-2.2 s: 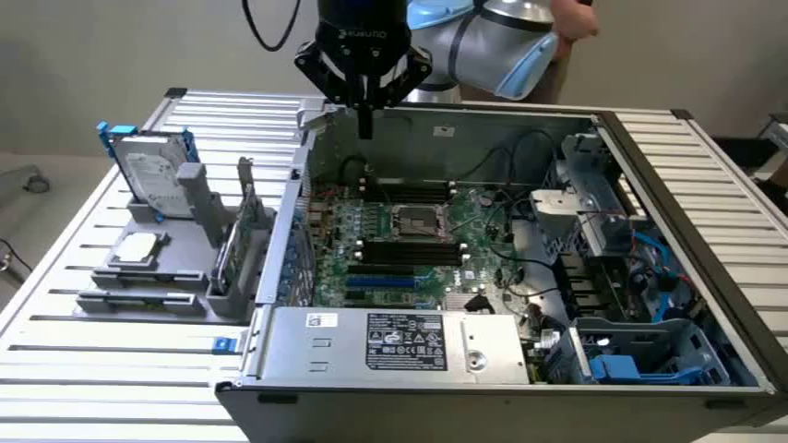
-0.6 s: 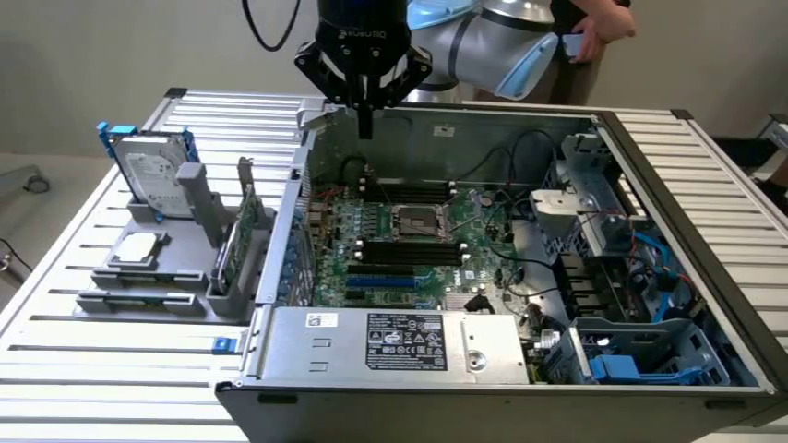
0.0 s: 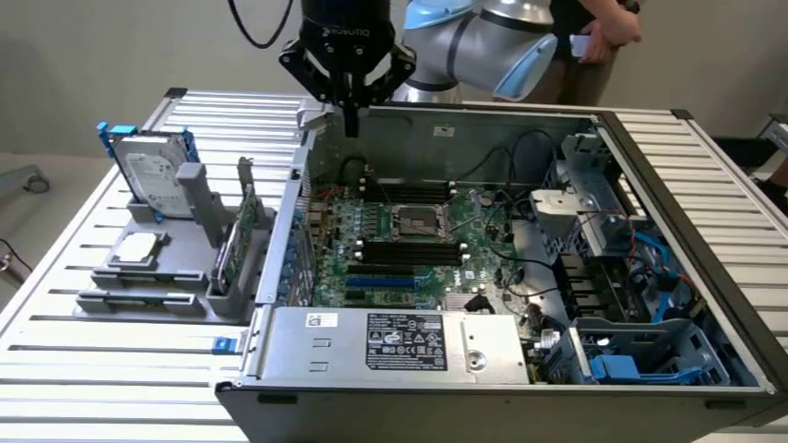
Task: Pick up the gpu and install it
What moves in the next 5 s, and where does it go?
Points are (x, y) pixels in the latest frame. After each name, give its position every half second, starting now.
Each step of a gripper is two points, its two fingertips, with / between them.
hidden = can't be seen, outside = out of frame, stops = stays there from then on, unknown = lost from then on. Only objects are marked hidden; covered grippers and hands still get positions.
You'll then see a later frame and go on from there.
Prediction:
gripper: (352, 132)/(351, 132) (331, 130)/(331, 130) (310, 129)/(309, 129) (288, 129)/(288, 129) (269, 130)/(268, 130) (251, 134)/(251, 134) (244, 139)/(244, 139) (241, 143)/(241, 143) (233, 147)/(232, 147) (222, 154)/(222, 154) (217, 162)/(216, 162)

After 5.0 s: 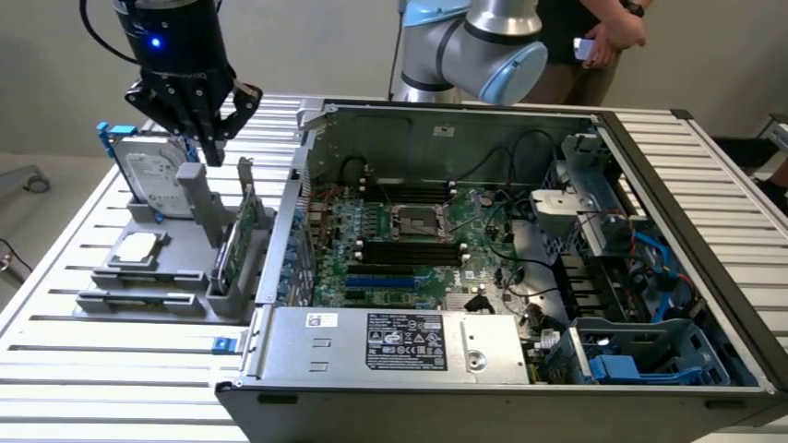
gripper: (217, 162)/(216, 162) (216, 163)/(215, 163) (216, 163)/(215, 163) (216, 163)/(215, 163) (222, 163)/(208, 163) (227, 164)/(203, 162) (232, 169)/(201, 167) (234, 175)/(203, 173) (235, 181)/(205, 180) (237, 187)/(207, 186) (238, 194)/(208, 193)

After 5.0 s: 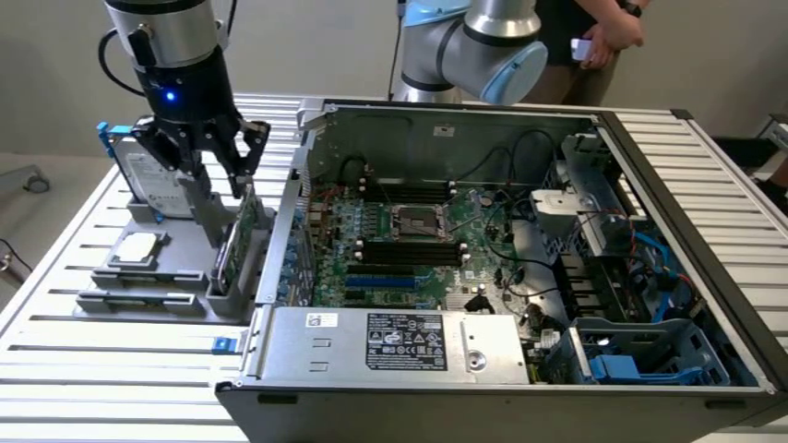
gripper: (238, 194)/(208, 193) (238, 202)/(209, 201) (239, 209)/(210, 207) (240, 214)/(211, 213) (241, 220)/(212, 219) (242, 225)/(214, 224) (243, 231)/(215, 230) (244, 235)/(216, 234) stops

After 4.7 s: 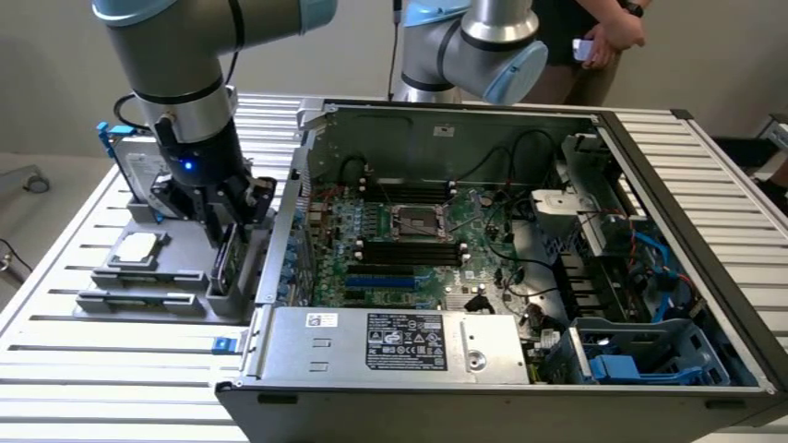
graphics card: (238, 237) (238, 237) (238, 237) (238, 237) (238, 237) (238, 237) (238, 237) (237, 237) (235, 234) (231, 224) (226, 214)
gripper: (246, 238)/(218, 237) (246, 238)/(219, 237) (246, 238)/(219, 237) (246, 238)/(219, 237) (243, 238)/(223, 237) (239, 238)/(226, 237) (239, 238)/(226, 237) (239, 238)/(226, 237) (239, 237)/(226, 236) (235, 225)/(222, 225) (231, 213)/(217, 212)

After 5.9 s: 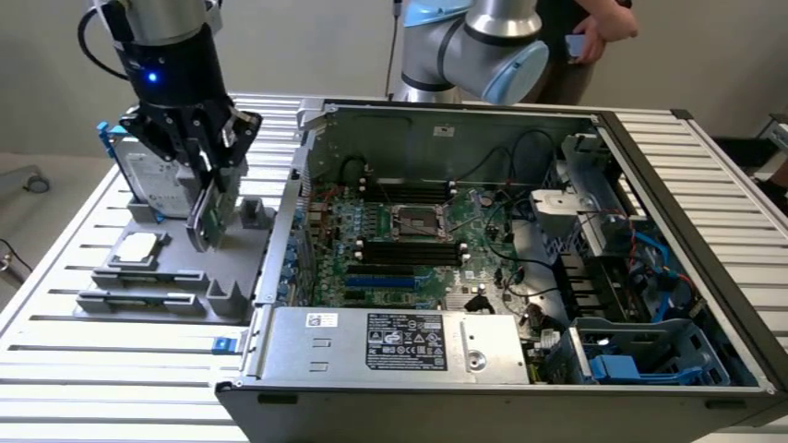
graphics card: (218, 196) (217, 185) (216, 174) (225, 161) (239, 150) (253, 145) (272, 144) (293, 146) (315, 147) (338, 148) (366, 150)
gripper: (223, 188)/(208, 187) (219, 174)/(204, 173) (220, 161)/(204, 160) (230, 147)/(213, 146) (242, 133)/(225, 131) (257, 125)/(239, 124) (279, 126)/(260, 124) (301, 128)/(283, 127) (325, 130)/(306, 128) (349, 131)/(331, 129) (373, 133)/(355, 132)

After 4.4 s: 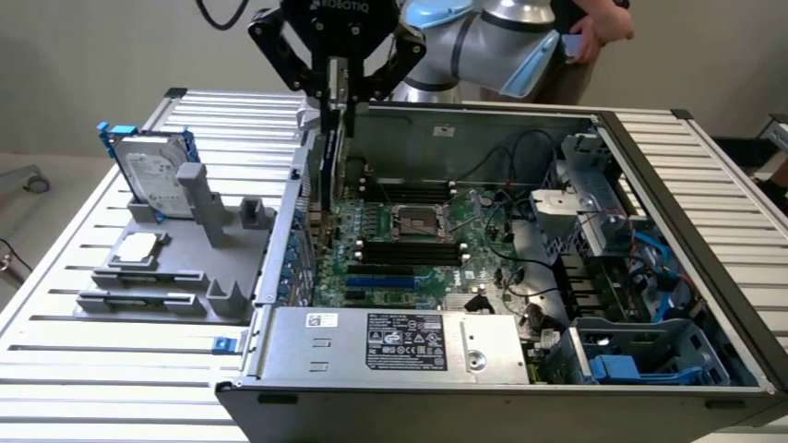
graphics card: (332, 148) (360, 150) (388, 151) (396, 154) (404, 158) (411, 161) (419, 164) stops
gripper: (344, 131)/(326, 129) (368, 133)/(350, 131) (393, 137)/(375, 135) (416, 144)/(399, 142) (427, 148)/(410, 146) stops

